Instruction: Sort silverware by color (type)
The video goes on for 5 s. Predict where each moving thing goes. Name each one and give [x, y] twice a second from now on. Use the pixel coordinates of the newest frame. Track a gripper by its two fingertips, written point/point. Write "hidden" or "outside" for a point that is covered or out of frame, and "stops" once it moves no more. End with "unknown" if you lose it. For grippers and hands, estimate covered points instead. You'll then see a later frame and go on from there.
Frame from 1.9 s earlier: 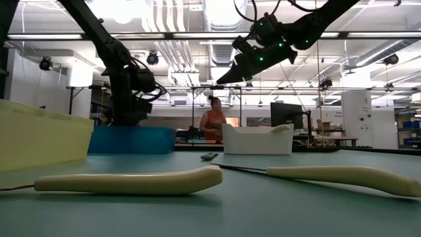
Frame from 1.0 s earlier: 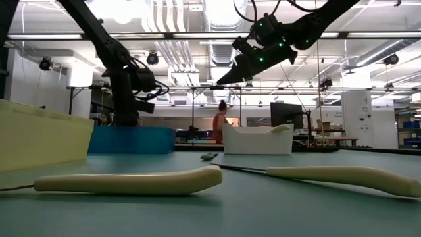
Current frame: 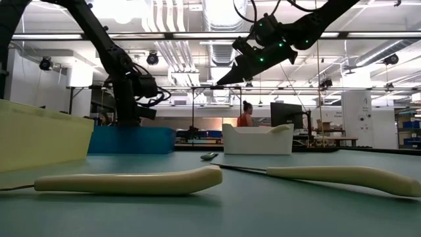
robot's left gripper: [133, 150]/[133, 152] [134, 149]/[134, 151] [133, 150]/[133, 150] [132, 142]/[132, 142] [131, 141]/[131, 141] [141, 127]/[141, 126] [138, 136]/[138, 136] [137, 141]/[138, 141] [140, 147]/[141, 148] [139, 151]/[141, 152] [139, 151]/[140, 152]

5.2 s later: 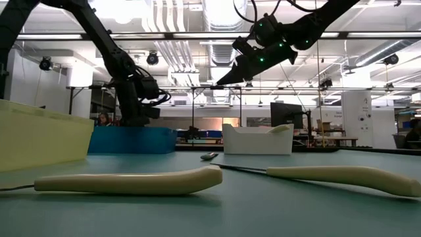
thin wooden knife: hidden hidden [143, 118] [156, 80] [170, 68] [185, 62] [190, 60] [193, 59] [197, 63] [210, 93] [229, 153]
robot's left gripper: [139, 152]/[139, 152] [142, 140]/[142, 140] [152, 116]/[152, 116] [161, 79]/[161, 79] [177, 48]/[177, 48] [190, 48]/[190, 48] [197, 50]/[197, 50] [198, 48]/[198, 48] [200, 48]/[200, 48] [202, 66]/[200, 60] [194, 85]/[193, 80]
robot's right gripper: [216, 84]/[217, 84] [216, 84]/[217, 84] [216, 84]/[217, 84] [215, 80]/[215, 81] [200, 68]/[199, 70] [207, 44]/[199, 49] [213, 29]/[201, 33] [209, 28]/[204, 30] [204, 31]/[204, 31] [202, 38]/[201, 38] [202, 49]/[202, 49]

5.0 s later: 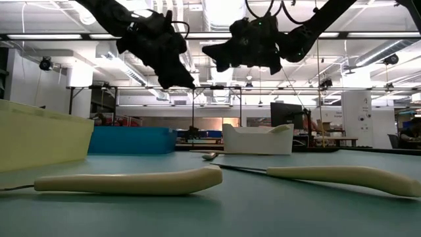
thin wooden knife: [229, 153] [229, 153] [229, 153] [229, 153] [228, 153] [228, 153] [228, 153] [222, 134] [204, 103] [189, 68] [154, 86]
robot's left gripper: [194, 85]/[193, 80] [198, 94]/[198, 92] [211, 130]/[214, 130] [227, 142]/[230, 143] [227, 147]/[230, 150] [227, 154]/[230, 157] [229, 156]/[229, 156] [224, 132]/[224, 132] [207, 103]/[207, 103] [183, 69]/[183, 69] [152, 85]/[152, 86]
robot's right gripper: [202, 49]/[202, 49] [215, 58]/[215, 58] [239, 46]/[239, 47] [244, 43]/[244, 43] [244, 44]/[244, 44] stops

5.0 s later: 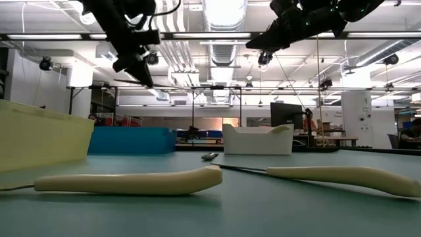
thin wooden knife: [154, 86] [127, 115] [127, 129] hidden hidden hidden hidden hidden hidden hidden hidden
robot's left gripper: [152, 85]/[152, 86] [126, 114]/[126, 114] [127, 133]/[127, 133] [130, 137]/[130, 138] [138, 125]/[139, 125] [163, 89]/[165, 89] [172, 63]/[173, 63] [179, 61]/[180, 61] [181, 56]/[180, 56] [172, 26]/[170, 24] [161, 0]/outside
robot's right gripper: [245, 47]/[245, 47] [245, 47]/[245, 47] [245, 47]/[245, 47] [245, 48]/[245, 48] [245, 48]/[245, 48] [242, 53]/[242, 54] [242, 82]/[242, 83] [261, 114]/[261, 114] [237, 115]/[238, 115] [218, 138]/[226, 141] [202, 137]/[218, 141]

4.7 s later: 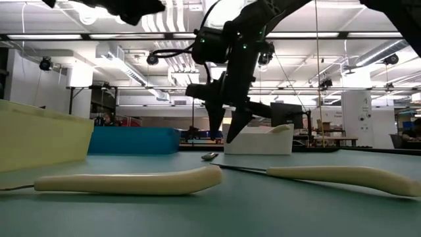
silver metal knife: [210, 156] [210, 156] [210, 156] [221, 156] [221, 156] [226, 157] [231, 157] [234, 157] stops
robot's left gripper: [164, 8]/[162, 5] outside outside outside outside [157, 23]/[154, 18] [158, 41]/[155, 38] [195, 101]/[194, 101] [213, 150]/[213, 150] [217, 154]/[217, 154] [216, 162]/[216, 162]
robot's right gripper: [214, 139]/[228, 142] [205, 147]/[222, 150] [209, 162]/[224, 163] [217, 164]/[221, 164] [218, 161]/[221, 161] [222, 140]/[223, 140] [232, 146]/[233, 146] [242, 135]/[243, 135] [244, 141]/[245, 141] [235, 148]/[235, 148] [232, 150]/[239, 153]

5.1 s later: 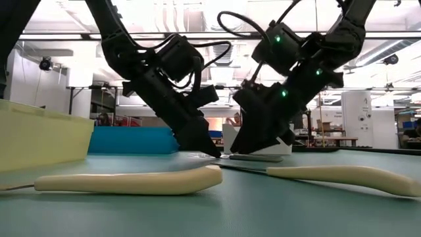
silver metal knife: [237, 157] [237, 157] [235, 157] [243, 156] [245, 157] [247, 157] [247, 157] [247, 157] [243, 156] stops
robot's left gripper: [215, 163]/[215, 163] [215, 163]/[215, 163] [212, 153]/[212, 153] [196, 74]/[196, 74] [178, 62]/[178, 62] [214, 117]/[214, 117] [231, 137]/[231, 137] [231, 139]/[230, 143] [239, 153]/[238, 158] [234, 163]/[232, 167] [230, 172]/[230, 172]
robot's right gripper: [233, 153]/[240, 156] [244, 197]/[248, 195] [242, 196]/[243, 195] [240, 154]/[240, 154] [244, 147]/[244, 147] [248, 151]/[250, 152] [253, 156]/[258, 159] [260, 167]/[262, 166] [270, 188]/[270, 187] [267, 186]/[267, 186] [263, 160]/[263, 160]

